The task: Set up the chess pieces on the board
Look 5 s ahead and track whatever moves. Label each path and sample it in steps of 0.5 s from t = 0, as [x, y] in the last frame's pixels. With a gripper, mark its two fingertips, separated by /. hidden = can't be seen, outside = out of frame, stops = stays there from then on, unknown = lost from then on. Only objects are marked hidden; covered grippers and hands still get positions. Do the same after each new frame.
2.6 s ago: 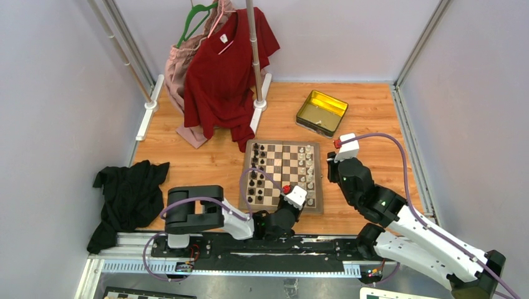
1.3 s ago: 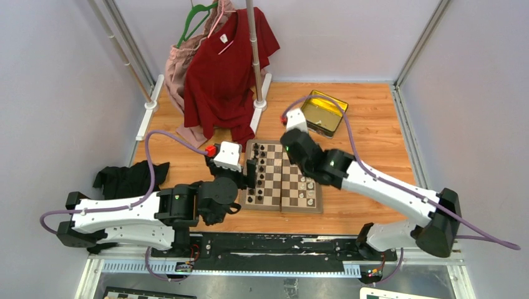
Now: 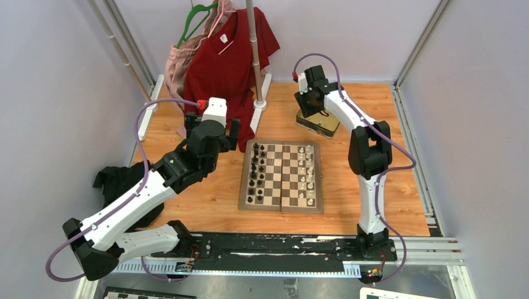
yellow metal tin: [320, 117] [324, 120] [330, 121] [338, 115] stops
white chess pawn: hidden hidden [320, 127] [324, 120] [323, 116] [323, 111] [323, 110] [323, 110] [323, 110] [326, 113] hidden
left gripper: [236, 122]/[190, 116] [239, 121]/[194, 114] [242, 120]/[197, 111] [244, 120]/[200, 111] stops
right gripper: [303, 115]/[309, 116] [305, 116]/[311, 118] [308, 116]/[315, 118] [315, 109]/[322, 111] [313, 104]/[320, 106] [316, 96]/[324, 98] [318, 97]/[326, 99] [320, 101]/[327, 103] [320, 104]/[327, 106] stops

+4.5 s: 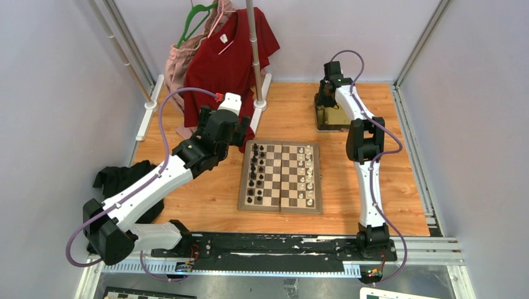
white chess pawn: [326, 113] hidden hidden hidden [317, 107] [304, 118] [294, 121] [284, 121] [281, 122] stops
left gripper: [247, 120]/[203, 108] [246, 120]/[203, 109] [249, 126]/[217, 118] [252, 133]/[232, 127] [261, 140]/[247, 139] [279, 148]/[263, 156] [283, 143]/[268, 154] [283, 135]/[269, 146] [281, 128]/[269, 140] [281, 125]/[271, 136] [281, 123]/[272, 133]
right gripper: [318, 106]/[326, 108] [320, 107]/[326, 109] [321, 105]/[326, 106] [323, 102]/[327, 103] [318, 104]/[321, 106] [303, 115]/[306, 118] [292, 117]/[295, 121] [282, 117]/[286, 121] [280, 118]/[283, 123] stops

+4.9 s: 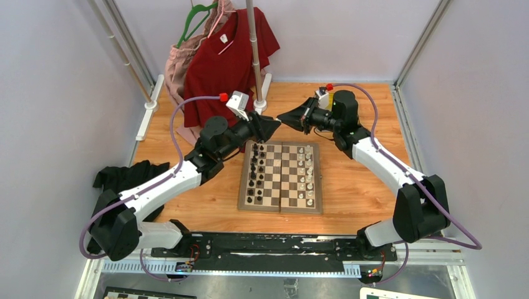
white chess pawn: [278, 120] hidden [279, 127] [279, 131] [279, 133] hidden hidden hidden hidden hidden hidden
left gripper: [281, 123]/[272, 133] [279, 125]/[273, 133] [277, 128]/[272, 135] [277, 128]/[272, 135] [279, 127]/[274, 133] [281, 128]/[276, 134] [282, 131]/[277, 136] [281, 132]/[277, 136] stops
right gripper: [277, 116]/[280, 121] [277, 120]/[280, 124] [278, 122]/[282, 127] [277, 126]/[281, 130] [277, 128]/[281, 131] [277, 125]/[281, 129] [277, 125]/[281, 128] [276, 127]/[280, 131] stops

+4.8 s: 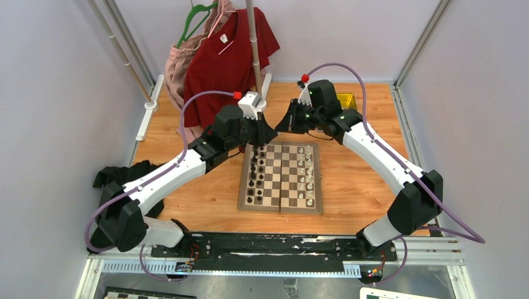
left gripper: [278, 134]/[274, 138] [277, 135]/[273, 139] [279, 135]/[274, 140] [283, 187]/[279, 189] [290, 205]/[286, 206] [299, 208]/[295, 209] [304, 208]/[300, 208] stops
right gripper: [274, 129]/[279, 132] [278, 127]/[282, 131] [294, 116]/[300, 121] [325, 117]/[332, 121] [341, 112]/[348, 117] stops

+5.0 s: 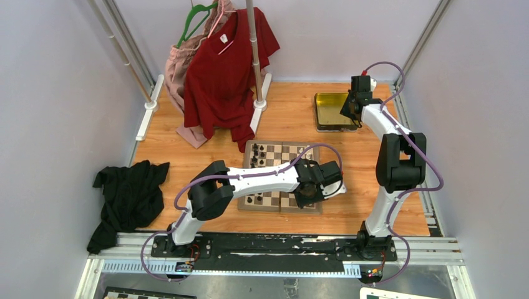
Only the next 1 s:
left gripper: [304, 206]/[298, 206] [277, 164]/[252, 159] [250, 122]/[206, 113]

